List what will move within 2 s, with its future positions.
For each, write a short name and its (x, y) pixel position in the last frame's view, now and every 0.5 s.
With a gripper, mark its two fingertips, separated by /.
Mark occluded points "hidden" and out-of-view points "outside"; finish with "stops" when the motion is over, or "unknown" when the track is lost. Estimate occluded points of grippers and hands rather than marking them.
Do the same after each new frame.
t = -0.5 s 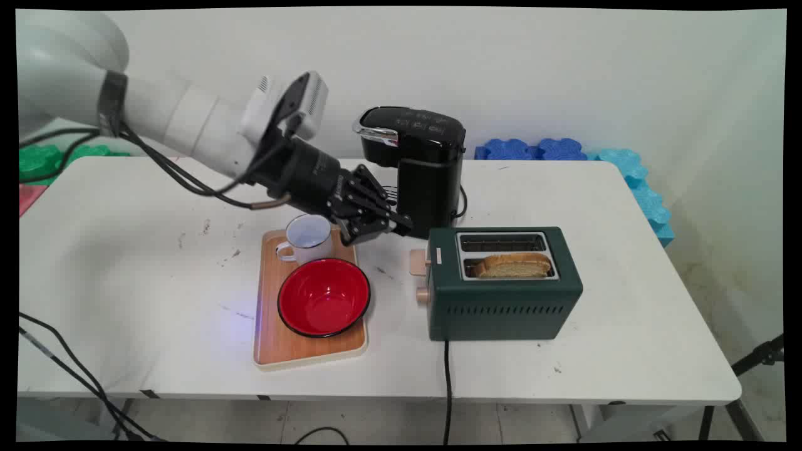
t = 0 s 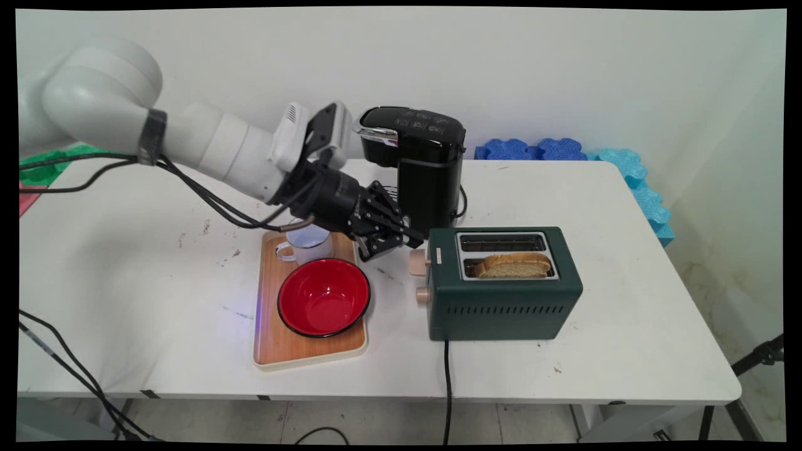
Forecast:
black robot gripper: (420, 246)/(424, 238) (419, 261)/(422, 254) (419, 268)/(423, 262) (420, 275)/(424, 269) (421, 282)/(425, 276)

